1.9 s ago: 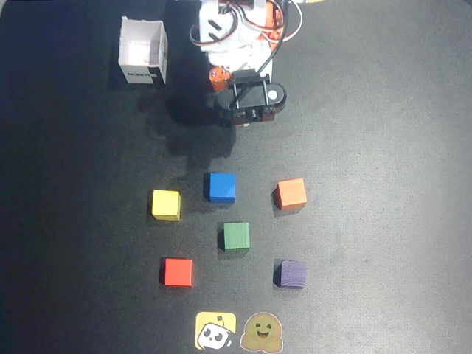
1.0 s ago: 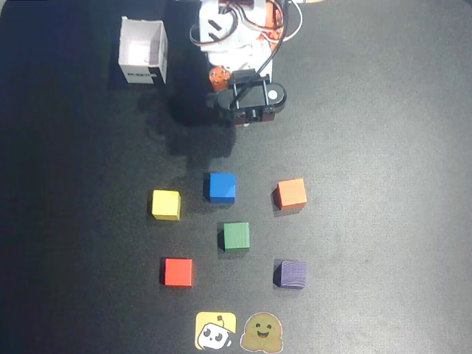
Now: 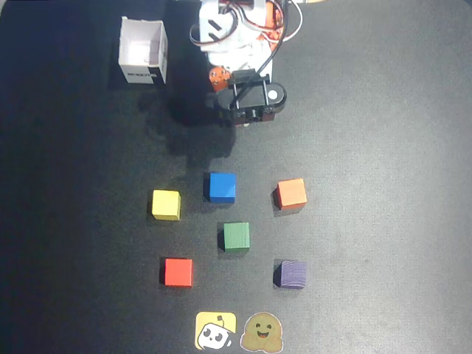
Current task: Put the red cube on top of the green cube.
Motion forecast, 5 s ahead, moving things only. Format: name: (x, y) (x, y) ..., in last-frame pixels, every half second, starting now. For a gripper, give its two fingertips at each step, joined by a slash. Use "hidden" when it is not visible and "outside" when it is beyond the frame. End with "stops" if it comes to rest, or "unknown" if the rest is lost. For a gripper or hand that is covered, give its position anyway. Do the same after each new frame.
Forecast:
gripper: (241, 122)/(241, 122) (241, 122)/(241, 122) (241, 122)/(241, 122) (241, 122)/(240, 122) (238, 125)/(237, 125) (214, 160)/(213, 159) (187, 202)/(186, 202) (173, 238)/(172, 237) (176, 259)/(174, 258) (184, 271)/(163, 264) (196, 275)/(175, 268)

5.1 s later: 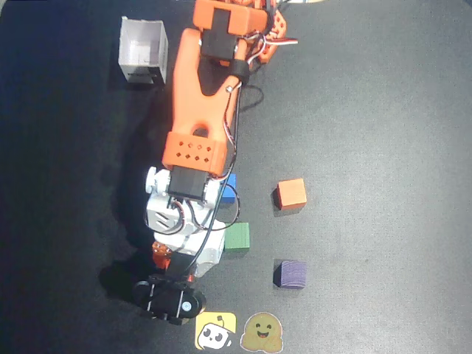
red cube: (178, 272) (178, 272) (178, 271) (179, 265) (180, 260) (194, 246) (223, 235) (228, 233) (232, 230) (235, 228) (236, 229)
gripper: (197, 274)/(175, 268) (196, 277)/(170, 269) (195, 274)/(170, 266) (195, 272)/(180, 267) (196, 257)/(180, 252) (207, 251)/(190, 246) (236, 243)/(219, 239) (248, 237)/(231, 233) (248, 228)/(232, 224) (250, 225)/(233, 222) (252, 226)/(229, 221)

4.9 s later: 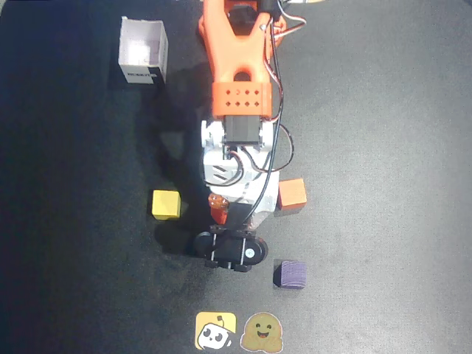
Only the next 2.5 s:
gripper: (251, 226)/(232, 221) (252, 226)/(227, 220) (252, 222)/(226, 217) (238, 176)/(236, 176) (240, 140)/(239, 140) (242, 134)/(241, 134)

